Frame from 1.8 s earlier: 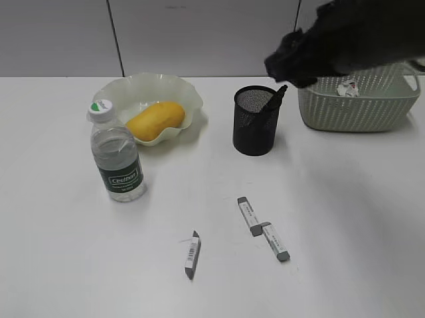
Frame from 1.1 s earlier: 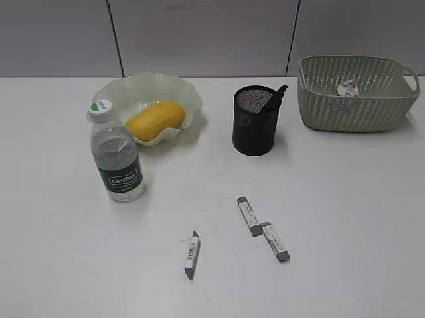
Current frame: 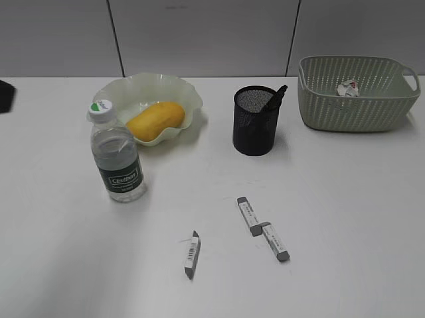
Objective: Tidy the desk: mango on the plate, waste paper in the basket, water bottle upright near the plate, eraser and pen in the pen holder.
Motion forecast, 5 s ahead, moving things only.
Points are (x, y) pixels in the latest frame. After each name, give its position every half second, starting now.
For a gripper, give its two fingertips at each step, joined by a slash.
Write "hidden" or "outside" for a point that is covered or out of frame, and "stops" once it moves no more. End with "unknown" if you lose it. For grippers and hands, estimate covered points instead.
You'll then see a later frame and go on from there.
grey and white eraser with barcode: (192, 254) hidden hidden hidden hidden (245, 57) hidden hidden hidden hidden hidden
robot's left gripper: outside/(10, 98) (163, 203)/(186, 227) (183, 232)/(216, 250) (191, 244)/(200, 250) (265, 106)/(270, 108) (253, 49)/(257, 49) (249, 69)/(266, 72) (192, 66)/(209, 76) outside/(24, 170) outside outside

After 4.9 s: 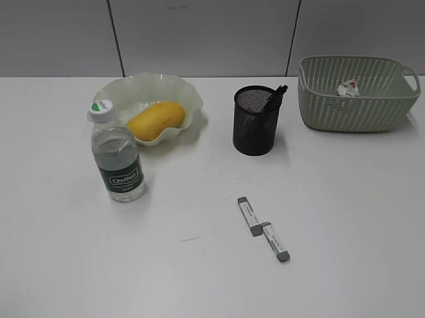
grey and white eraser: (276, 242) (276, 242) (276, 242) (278, 235) (251, 106) (247, 64) hidden hidden hidden hidden hidden
robot's left gripper: outside outside outside outside outside outside outside outside outside (125, 161)/(144, 175) (262, 216)/(288, 227)
robot's right gripper: outside (389, 198)/(416, 184) (274, 236)/(297, 226) (272, 242)/(282, 237) (252, 107)/(262, 103) (243, 64)/(256, 61) (274, 87)/(298, 78) outside outside stops

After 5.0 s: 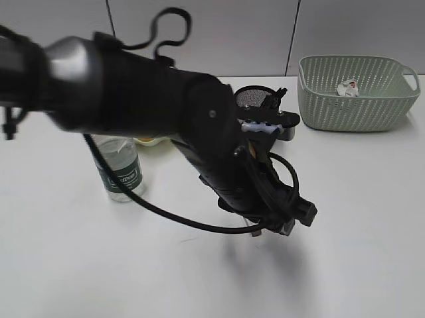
grey and white eraser: (250, 216) (250, 216) (250, 216) (252, 190) (255, 155) (259, 121) (255, 113) stops
robot's left gripper: (263, 217)/(289, 229) (243, 196)/(269, 200) (237, 202)/(260, 204) (258, 159)/(267, 159) (286, 28)/(294, 30) (263, 50)/(276, 54) (222, 32)/(240, 37) (151, 46)/(172, 58) outside stops

